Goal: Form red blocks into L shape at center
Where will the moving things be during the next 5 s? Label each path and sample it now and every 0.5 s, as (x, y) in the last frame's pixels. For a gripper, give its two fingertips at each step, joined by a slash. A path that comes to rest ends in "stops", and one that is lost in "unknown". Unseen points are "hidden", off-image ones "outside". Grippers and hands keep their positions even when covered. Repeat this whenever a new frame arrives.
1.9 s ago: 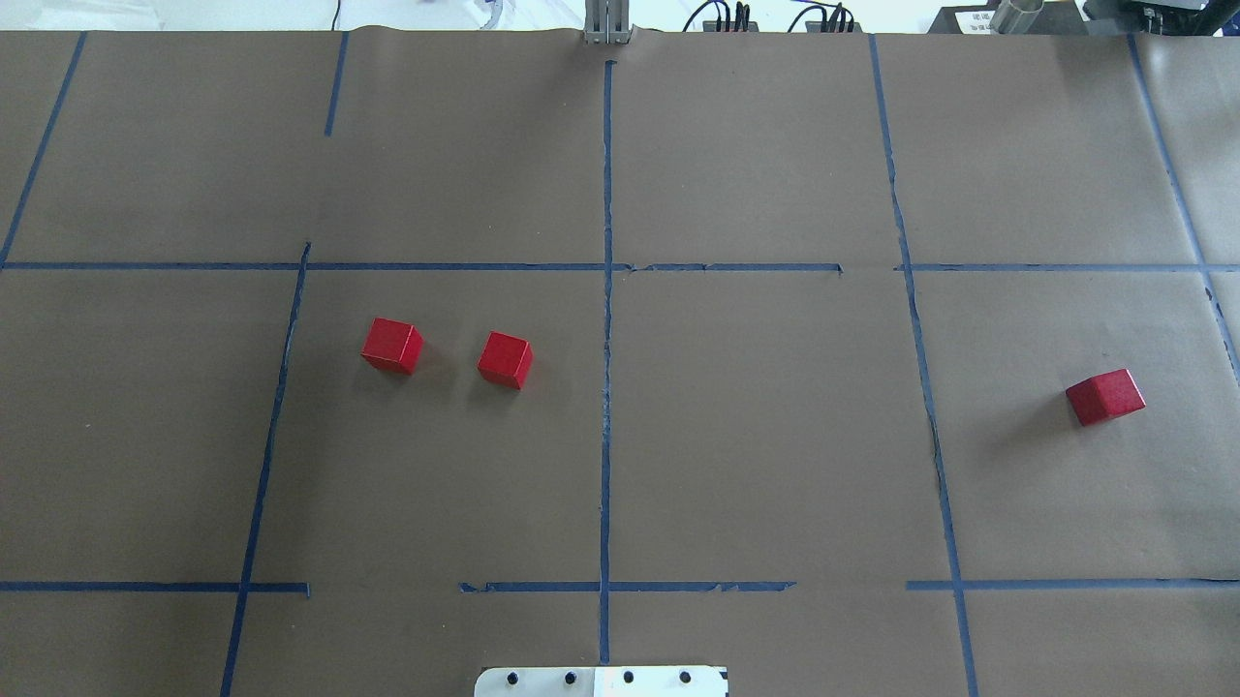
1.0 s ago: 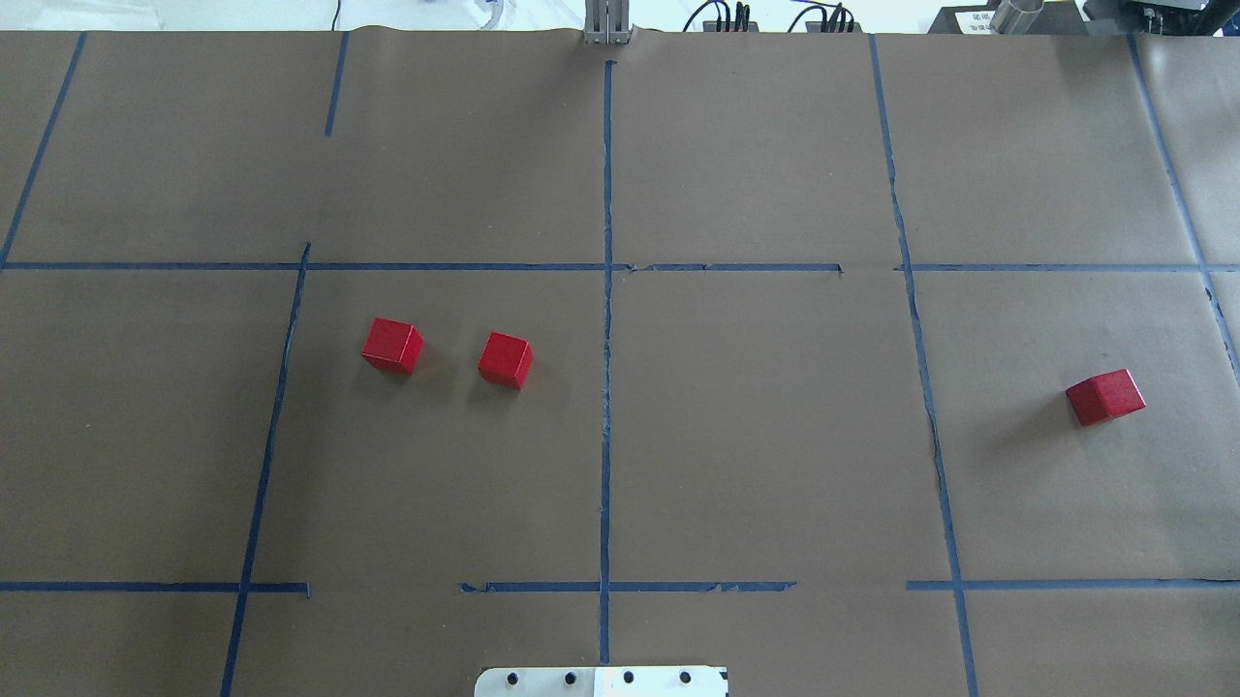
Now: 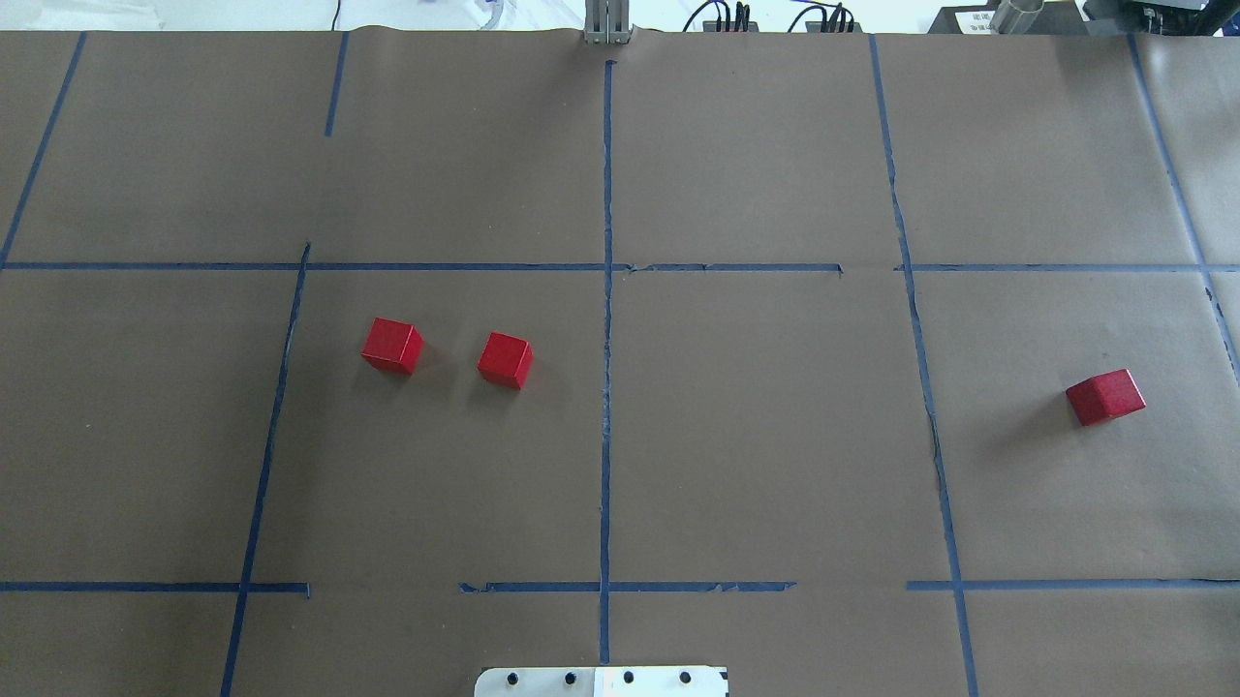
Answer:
red block: (1104, 397) (1104, 397) (1104, 397) (1104, 397) (1104, 397) (1104, 397) (1104, 397) (1103, 397) (1088, 387) (975, 401) (852, 419)
robot's right gripper: outside outside outside (1183, 370)/outside (1116, 385)/(1181, 364) (1080, 394)/(1147, 379) (1086, 400)/(1152, 385) (1080, 411)/(1139, 397) (1074, 404)/(1112, 394) (946, 413)/(984, 409) (741, 457)/(785, 459)

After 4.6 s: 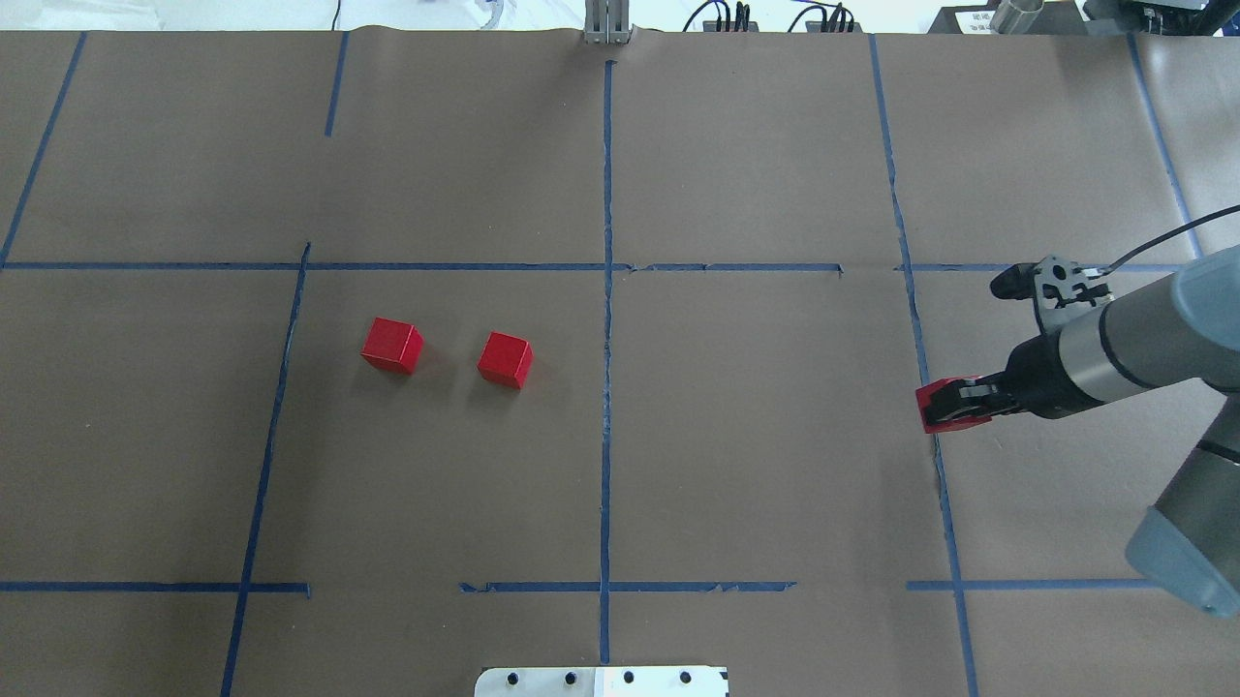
red block: (951, 405) (830, 422) (709, 439) (619, 451) (610, 452) (603, 454) stops
robot's right gripper: (910, 421)/(949, 418) (714, 462)/(758, 465) (617, 459)/(662, 465) (592, 451)/(635, 457) (589, 453)/(632, 459) (584, 460)/(627, 465) (584, 463)/(627, 468) (574, 460)/(627, 466) (562, 451)/(637, 457) (575, 398)/(660, 407) (662, 334)/(748, 348)

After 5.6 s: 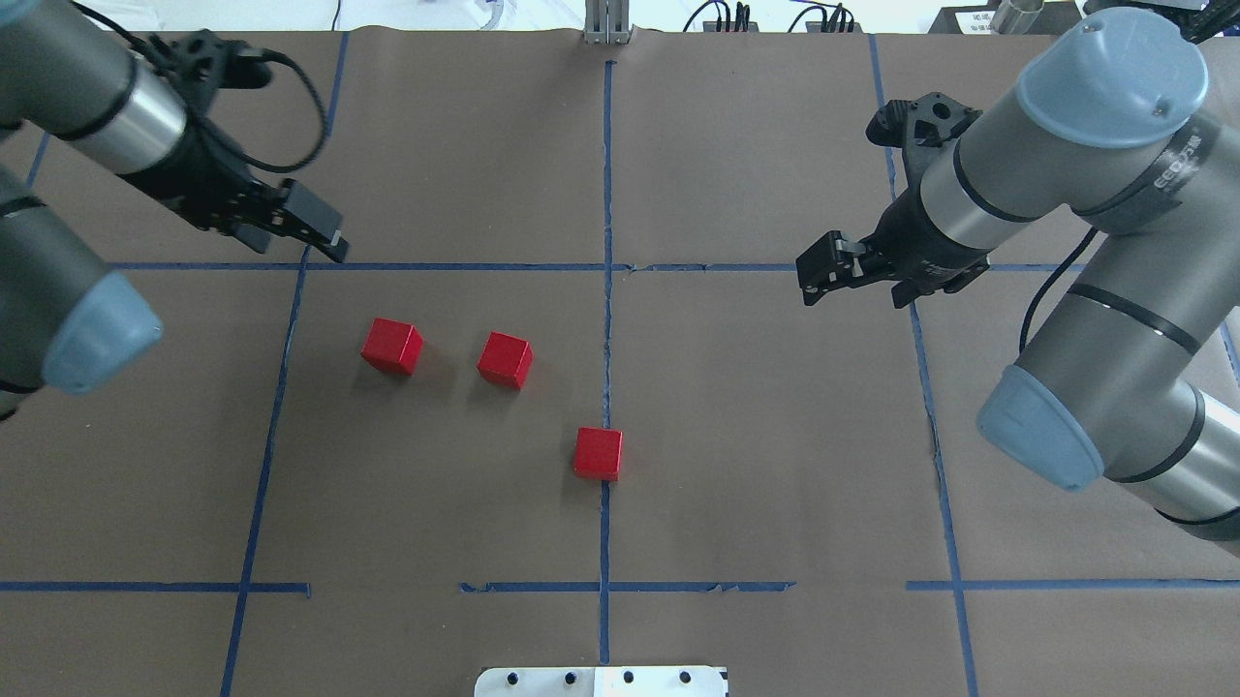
red block: (506, 360) (506, 360) (506, 360) (506, 360) (506, 360) (512, 356) (544, 355) (581, 376) (596, 400) (597, 408) (597, 413)
robot's left gripper: (258, 246)/(328, 254) (421, 304)/(492, 322) (450, 331)/(519, 354) (471, 341)/(538, 359) (475, 350)/(542, 366) (490, 351)/(533, 363) (531, 338)/(571, 345) (572, 372)/(615, 375) (582, 396)/(625, 400) (583, 405)/(626, 409) (584, 409)/(627, 413)
robot's right gripper: (802, 300)/(885, 302) (854, 306)/(934, 303) stops

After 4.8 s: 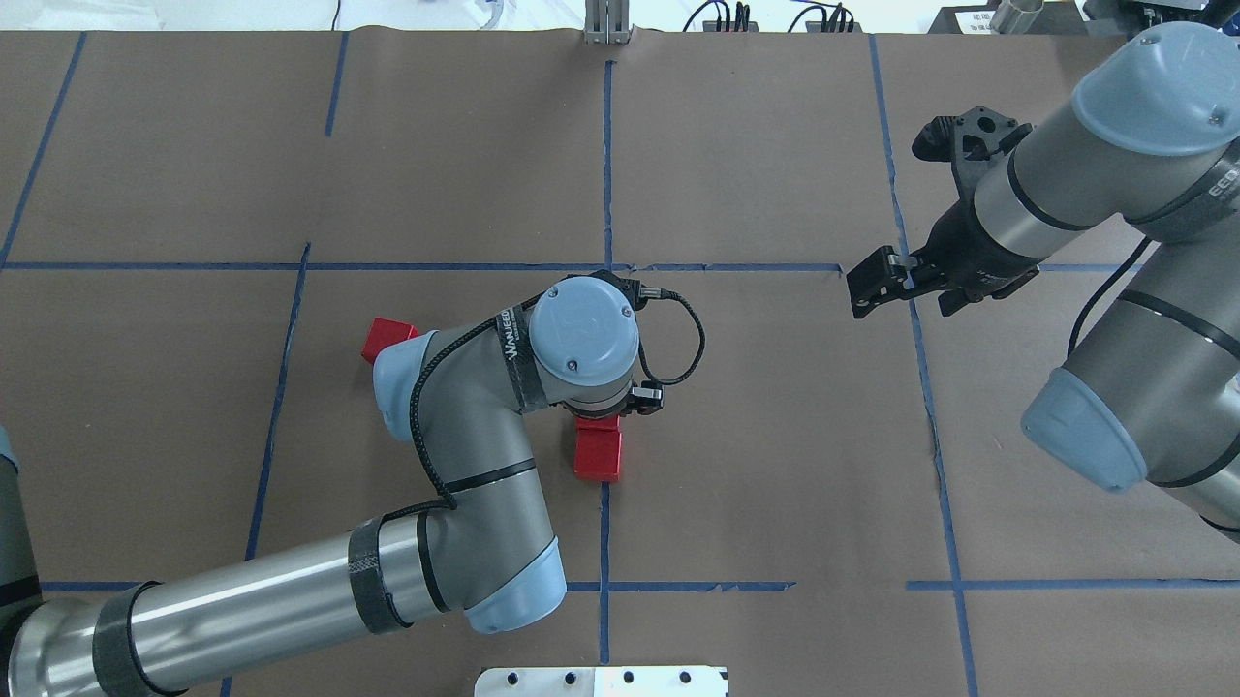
robot's left gripper: (583, 406)/(625, 410) (585, 415)/(628, 419) (584, 418)/(626, 422) (575, 417)/(641, 424) (569, 393)/(645, 400) (465, 304)/(540, 318) (360, 272)/(432, 291) (375, 295)/(443, 309) (358, 307)/(425, 321) (367, 331)/(434, 342) (381, 342)/(432, 351)

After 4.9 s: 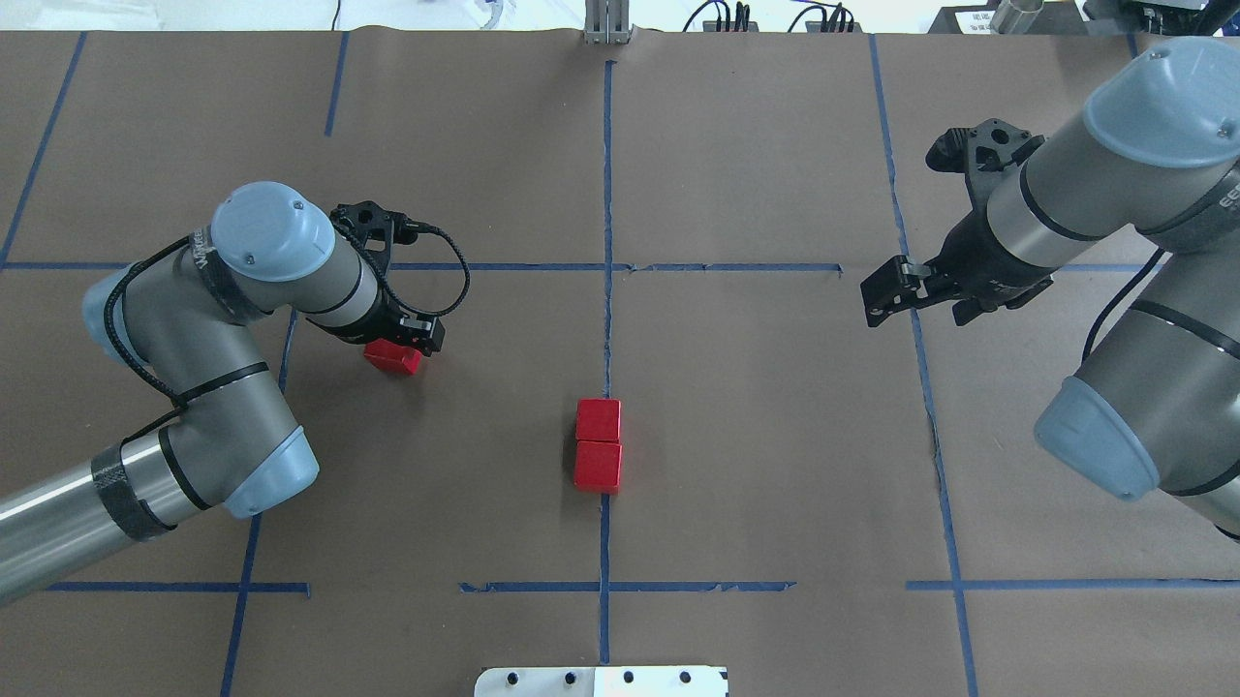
red block: (395, 347) (419, 355) (444, 364) (466, 374) (477, 389) (489, 395) (510, 407) (529, 416) (542, 417) (550, 419) (554, 421)
robot's left gripper: (376, 341)/(434, 351) (394, 341)/(434, 347) (425, 351)/(468, 344) (448, 387)/(485, 357) (465, 412)/(487, 371) (478, 418)/(487, 373) (505, 431)/(509, 387) (529, 446)/(532, 402) (543, 439)/(544, 396) (550, 439)/(552, 396) (553, 446)/(554, 404)

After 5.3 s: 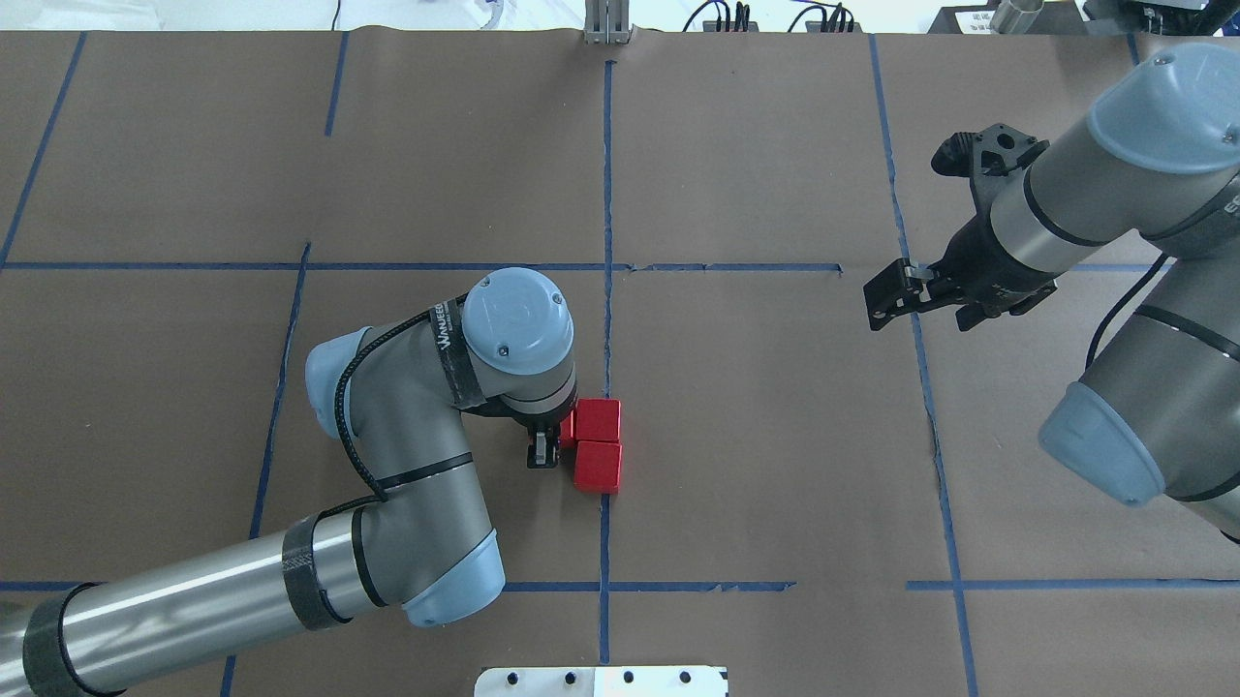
robot's left gripper: (553, 448)/(554, 405) (554, 449)/(555, 406) (555, 449)/(557, 407) (557, 449)/(558, 406) (558, 457)/(561, 396) (564, 456)/(567, 384) (553, 418)/(560, 342) (473, 403)/(509, 327) (352, 377)/(417, 321) (224, 332)/(307, 304) (7, 253)/(99, 252)
robot's right gripper: (875, 323)/(956, 323) (875, 323)/(956, 323) (875, 323)/(956, 323) (876, 323)/(957, 323) (876, 324)/(957, 324) (876, 324)/(957, 324) (876, 323)/(957, 323) (895, 312)/(977, 313) (961, 264)/(1044, 266) (1063, 240)/(1145, 236) (1191, 229)/outside

